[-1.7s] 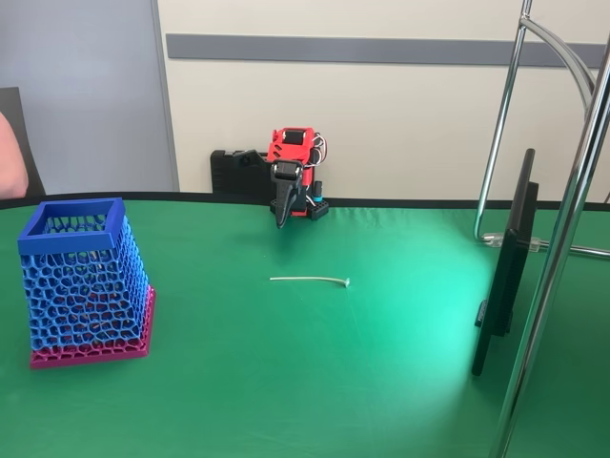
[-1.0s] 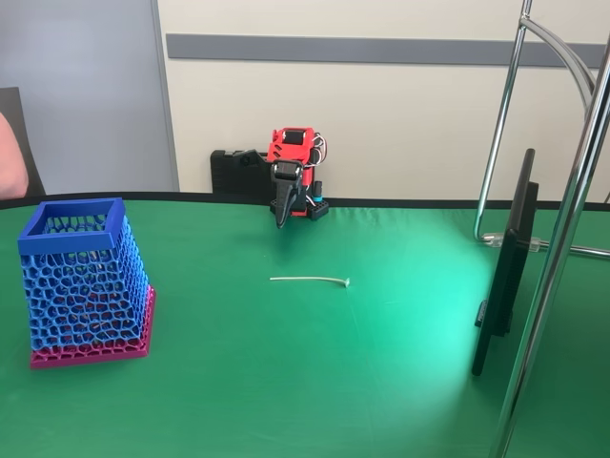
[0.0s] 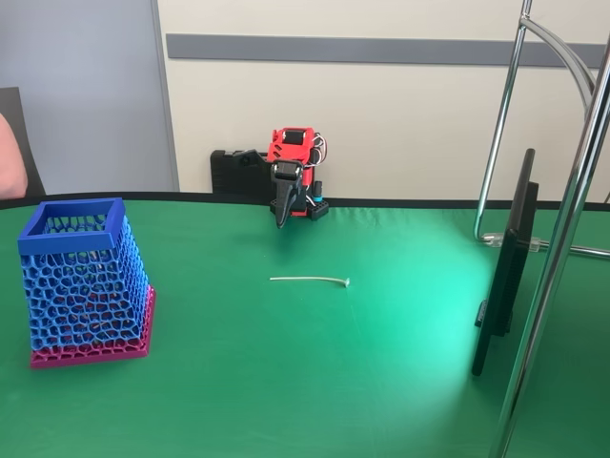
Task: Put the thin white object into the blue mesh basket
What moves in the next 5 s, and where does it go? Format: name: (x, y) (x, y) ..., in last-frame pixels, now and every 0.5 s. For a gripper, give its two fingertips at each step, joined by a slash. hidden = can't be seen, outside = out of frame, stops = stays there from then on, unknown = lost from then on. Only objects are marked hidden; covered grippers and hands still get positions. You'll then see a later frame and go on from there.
gripper: (279, 229)/(279, 229) (279, 229)/(279, 229) (279, 224)/(279, 224) (285, 209)/(285, 209) (299, 211)/(299, 211) (315, 230)/(315, 230) (335, 247)/(335, 247) (353, 257)/(351, 258) (347, 260)/(341, 264) (342, 267)/(337, 271) (342, 275)/(337, 280)

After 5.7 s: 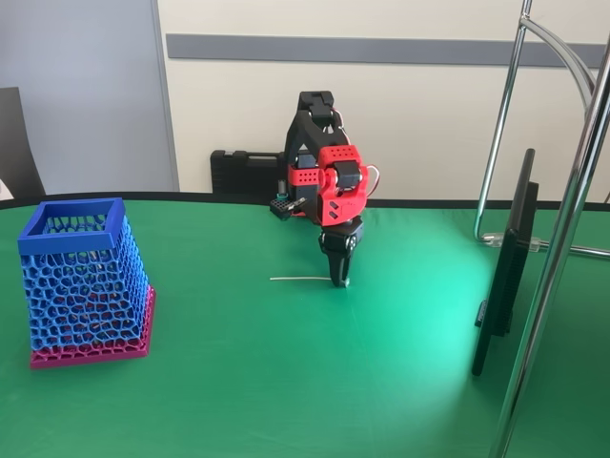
thin white wick with metal tab: (312, 279) (312, 279) (312, 279) (312, 280) (312, 279) (308, 270) (290, 261) (249, 245) (209, 228) (162, 200) (110, 164)
gripper: (342, 283)/(337, 288) (343, 283)/(338, 288) (343, 283)/(340, 285) (343, 282)/(341, 284) (343, 282)/(342, 283) (345, 274)/(345, 275) (324, 265)/(323, 265) (283, 258)/(282, 258) (243, 240)/(241, 240) (215, 218)/(214, 217) (149, 182)/(149, 180)

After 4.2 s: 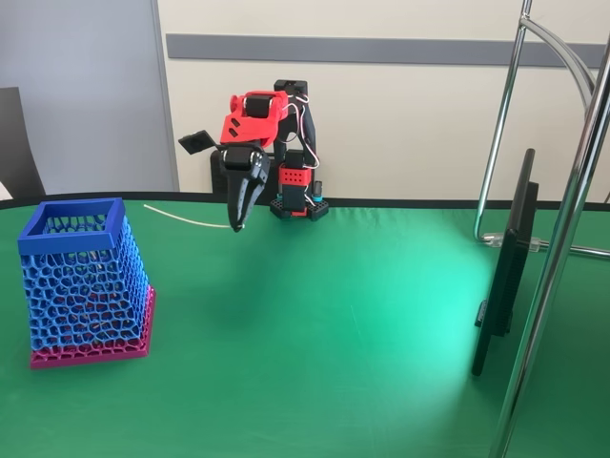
thin white wick with metal tab: (193, 221) (141, 185) (93, 154) (59, 144) (42, 150) (35, 145) (32, 128) (51, 224) hidden hidden hidden
gripper: (235, 232)/(234, 231) (192, 203)/(192, 202) (122, 181)/(121, 179) (77, 170)/(76, 169) (67, 175)/(67, 174) (64, 185)/(46, 156) (65, 185)/(42, 149) (70, 186)/(42, 143) (125, 168)/(103, 125) (218, 164)/(211, 134) (278, 181)/(279, 172)

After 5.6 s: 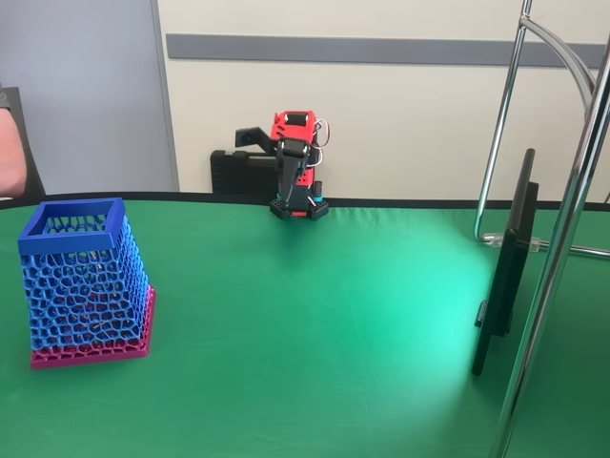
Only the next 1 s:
gripper: (285, 205)/(285, 205) (286, 227)/(286, 227) (287, 229)/(287, 229)

